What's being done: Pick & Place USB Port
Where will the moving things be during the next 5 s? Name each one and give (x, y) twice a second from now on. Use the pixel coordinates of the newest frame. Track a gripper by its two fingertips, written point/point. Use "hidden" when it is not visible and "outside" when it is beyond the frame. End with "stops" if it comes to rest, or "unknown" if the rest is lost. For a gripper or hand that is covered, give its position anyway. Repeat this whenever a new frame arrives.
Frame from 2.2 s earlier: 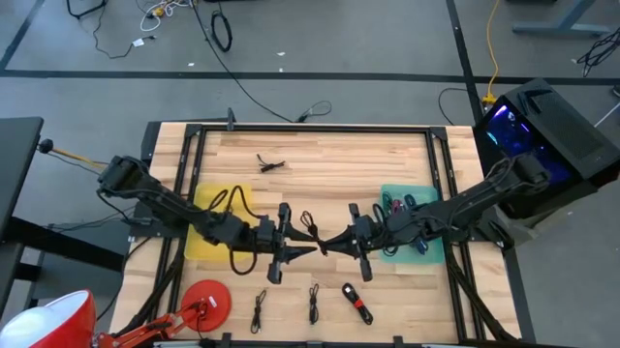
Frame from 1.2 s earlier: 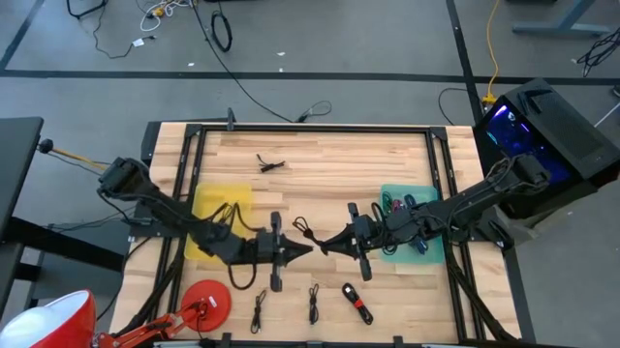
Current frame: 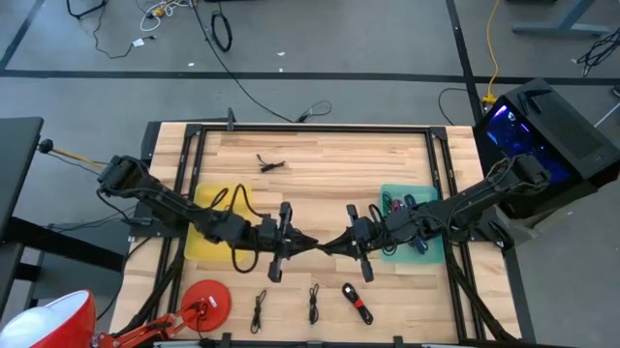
thin black bundled cable: (306, 242) (281, 230) hidden hidden hidden (227, 208) stops
robot's left gripper: (318, 243)/(318, 244) (302, 231)/(302, 233) (229, 207)/(230, 207) (210, 210)/(211, 210) (215, 214)/(216, 214) (217, 200)/(229, 206) (247, 170)/(255, 179) (256, 159)/(262, 168) (268, 161)/(273, 170) stops
robot's right gripper: (325, 251)/(325, 250) (329, 250)/(329, 243) (330, 247)/(330, 241) (329, 247)/(329, 242) (328, 248)/(328, 243) (328, 248)/(328, 242) (327, 243)/(327, 238) (326, 235)/(326, 230) stops

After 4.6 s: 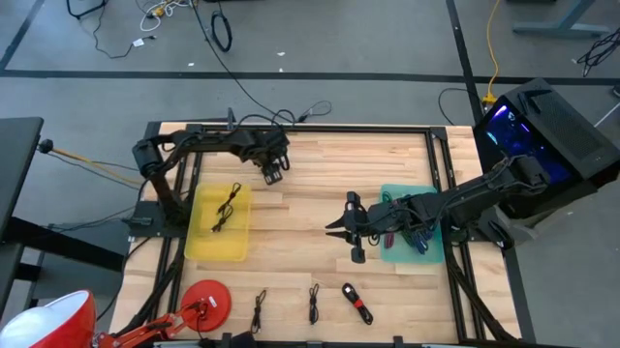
robot's left gripper: (270, 159)/(274, 168) (268, 165)/(271, 171) (268, 165)/(269, 166) (240, 196)/(241, 197) (221, 219)/(222, 220) (219, 221)/(225, 223) (227, 204)/(234, 208) (252, 250)/(256, 255) (268, 306)/(269, 309) (272, 334)/(275, 338) (257, 322)/(260, 326)
robot's right gripper: (326, 233)/(326, 228) (326, 233)/(326, 228) (326, 233)/(326, 228) (328, 233)/(328, 228) (328, 233)/(328, 228) (328, 233)/(328, 227) (328, 230)/(328, 225) (328, 230)/(328, 225) (331, 242)/(331, 237) (335, 256)/(335, 251) (335, 256)/(335, 250)

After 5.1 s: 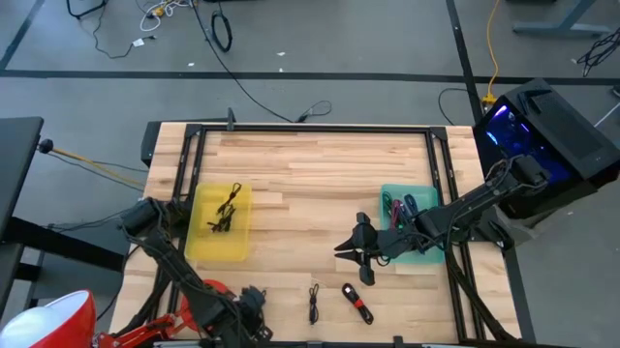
thin black bundled cable: (258, 311) (258, 311) hidden hidden hidden hidden hidden hidden (218, 225) stops
robot's left gripper: (256, 321)/(259, 324) (254, 316)/(260, 322) (254, 314)/(262, 320) (269, 318)/(270, 320) (253, 272)/(254, 273) (219, 237)/(221, 237) (218, 225)/(224, 226) (227, 225)/(236, 228) (287, 271)/(289, 279) (299, 281)/(302, 287) (296, 284)/(299, 291)
robot's right gripper: (335, 256)/(335, 250) (335, 256)/(335, 250) (334, 256)/(334, 250) (334, 256)/(334, 250) (334, 256)/(334, 250) (334, 255)/(334, 250) (334, 255)/(333, 250) (334, 255)/(333, 250) (334, 255)/(333, 250) (334, 274)/(333, 269) (325, 285)/(324, 280)

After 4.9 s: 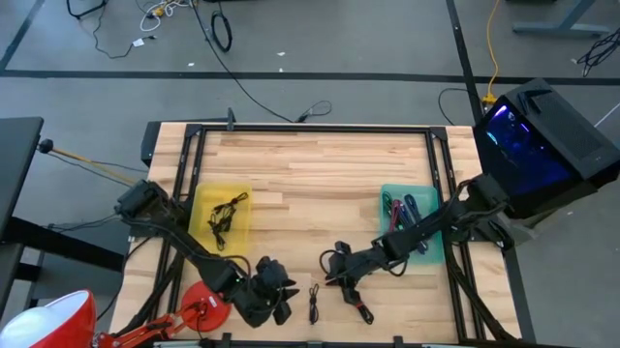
thin black bundled cable: (314, 304) (314, 304) (314, 304) (314, 304) (314, 304) (314, 304) (314, 305) (310, 302) (311, 290) (311, 279) (312, 268)
robot's left gripper: (297, 284)/(300, 291) (296, 285)/(299, 292) (296, 285)/(299, 292) (296, 285)/(299, 292) (296, 285)/(299, 292) (296, 285)/(299, 292) (296, 285)/(299, 292) (296, 283)/(300, 290) (301, 273)/(304, 280) (316, 270)/(319, 277) (312, 258)/(316, 264)
robot's right gripper: (326, 285)/(325, 280) (323, 285)/(322, 281) (320, 284)/(320, 280) (319, 286)/(318, 282) (319, 286)/(318, 282) (319, 289)/(318, 285) (317, 289)/(316, 285) (316, 285)/(316, 284) (316, 263)/(316, 263) (317, 258)/(317, 258) (320, 257)/(320, 257)

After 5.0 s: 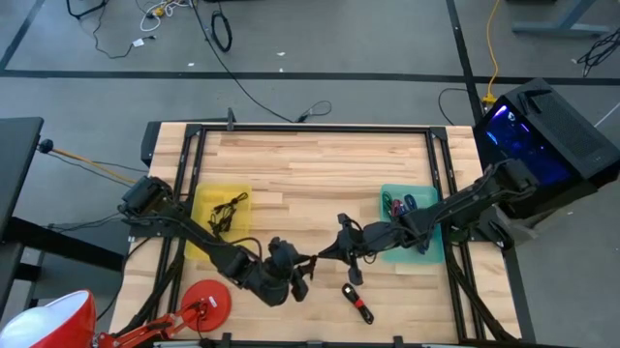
thin black bundled cable: (312, 268) (304, 261) (296, 253) hidden hidden hidden hidden (223, 229) stops
robot's left gripper: (312, 258)/(316, 264) (319, 261)/(320, 263) (305, 246)/(306, 247) (243, 221)/(244, 222) (214, 222)/(216, 223) (208, 224)/(218, 227) (244, 239)/(257, 248) (279, 252)/(287, 267) (282, 247)/(290, 262) stops
robot's right gripper: (320, 257)/(320, 257) (320, 255)/(320, 255) (320, 250)/(320, 248) (326, 253)/(326, 248) (327, 261)/(326, 256) (327, 261)/(326, 256) (335, 279)/(335, 274) (363, 334)/(362, 329) (356, 315)/(356, 314) (366, 310)/(366, 309) (364, 305)/(364, 304)

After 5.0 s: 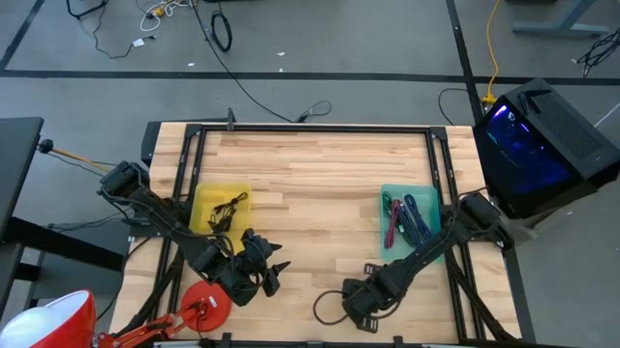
robot's right gripper: (364, 305)/(364, 304) (349, 285)/(349, 284) (340, 292)/(340, 291) (351, 306)/(351, 304) (350, 313)/(351, 304) (350, 312)/(351, 302) (348, 306)/(349, 297) (347, 303)/(348, 295) stops

